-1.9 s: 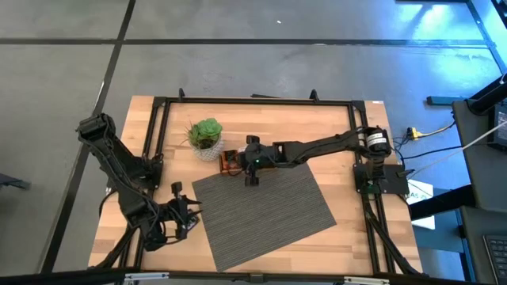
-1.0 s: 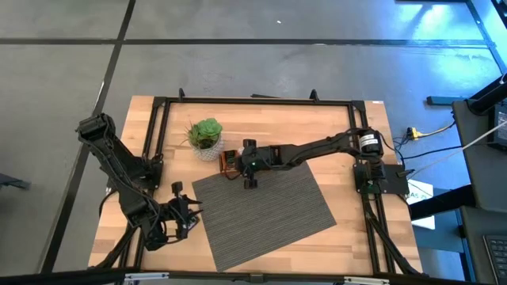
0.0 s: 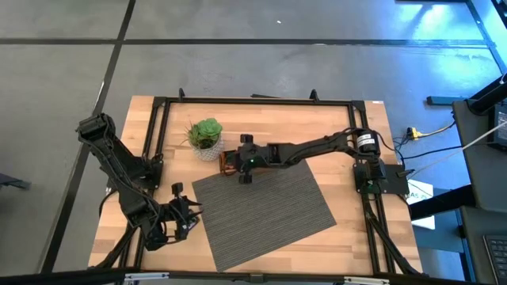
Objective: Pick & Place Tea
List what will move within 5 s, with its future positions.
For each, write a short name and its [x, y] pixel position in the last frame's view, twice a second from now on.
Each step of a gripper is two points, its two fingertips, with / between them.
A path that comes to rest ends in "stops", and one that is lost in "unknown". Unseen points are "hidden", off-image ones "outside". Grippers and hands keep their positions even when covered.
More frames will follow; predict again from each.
robot's left gripper: [202, 206]/[202, 212] [202, 206]/[202, 212] [202, 206]/[202, 212] [201, 208]/[202, 214] [201, 207]/[202, 213] [201, 208]/[202, 214] [197, 215]/[197, 221] [184, 226]/[186, 232] [184, 225]/[185, 231] [188, 223]/[189, 229] [190, 223]/[191, 228]
robot's right gripper: [231, 161]/[231, 155] [226, 171]/[226, 165] [223, 170]/[223, 164] [219, 165]/[220, 159] [220, 160]/[223, 155] [219, 160]/[221, 155] [214, 180]/[215, 174] [212, 205]/[212, 198] [211, 204]/[211, 198] [203, 212]/[204, 206] [203, 214]/[205, 209]

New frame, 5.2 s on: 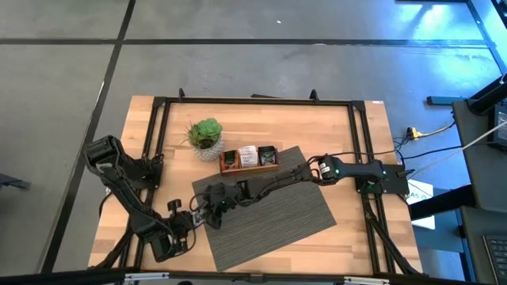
white tea bag: [198, 216] [200, 215] [201, 214] [201, 212] [202, 213] [202, 214] [203, 214] [209, 214] [218, 215] [232, 210] [246, 194]
robot's right gripper: [202, 215]/[204, 208] [205, 218]/[209, 208] [206, 220]/[210, 212] [205, 216]/[207, 211] [201, 214]/[203, 208] [204, 216]/[206, 210] [204, 213]/[206, 208] [205, 210]/[205, 210] [215, 212]/[215, 211] [234, 210]/[234, 210] [248, 190]/[248, 190]

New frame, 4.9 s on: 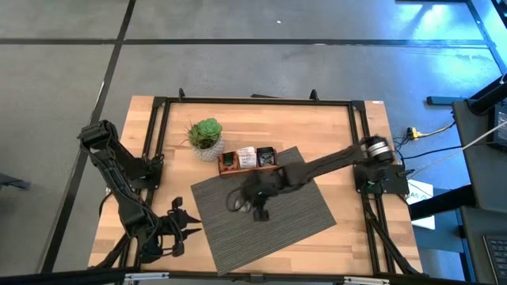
white tea bag: [242, 203] [262, 157] [257, 156] [252, 154] [248, 153] [247, 153] [247, 152] [249, 153] [259, 159] stops
wooden tea box: [248, 162] [248, 162] [248, 162] [248, 162] [248, 162] [248, 162] [248, 162] [250, 163] [257, 168] stops
robot's left gripper: [201, 224]/[201, 230] [208, 212]/[209, 218] [212, 209]/[213, 215] [212, 209]/[213, 215] [212, 209]/[213, 215] [214, 210]/[215, 216] [216, 216]/[217, 221] [215, 214]/[217, 219] [216, 206]/[219, 211] [213, 205]/[215, 210] [211, 205]/[212, 210]
robot's right gripper: [243, 204]/[243, 204] [269, 157]/[269, 157] [268, 156]/[268, 155] [266, 160]/[266, 160] [267, 159]/[266, 155] [267, 156]/[267, 149] [286, 169]/[285, 162] [298, 180]/[298, 174] [304, 206]/[304, 199] [300, 209]/[300, 202] [282, 203]/[283, 196]

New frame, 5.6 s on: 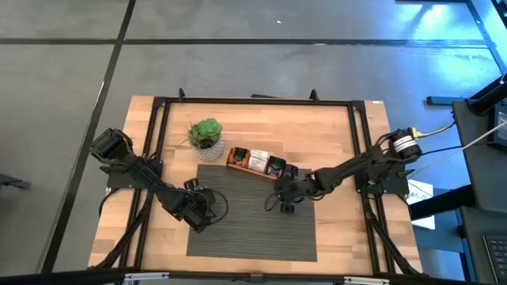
robot's left gripper: [207, 200]/[209, 205] [207, 200]/[208, 205] [208, 202]/[209, 207] [204, 191]/[204, 197] [200, 183]/[199, 188] [194, 175]/[193, 181] [195, 170]/[194, 176] stops
robot's right gripper: [274, 194]/[275, 187] [275, 179]/[278, 172] [274, 191]/[275, 184] [299, 200]/[298, 193] [305, 183]/[305, 176] [304, 177]/[304, 170] [304, 173]/[303, 166] [310, 165]/[310, 157] [321, 172]/[319, 164] stops

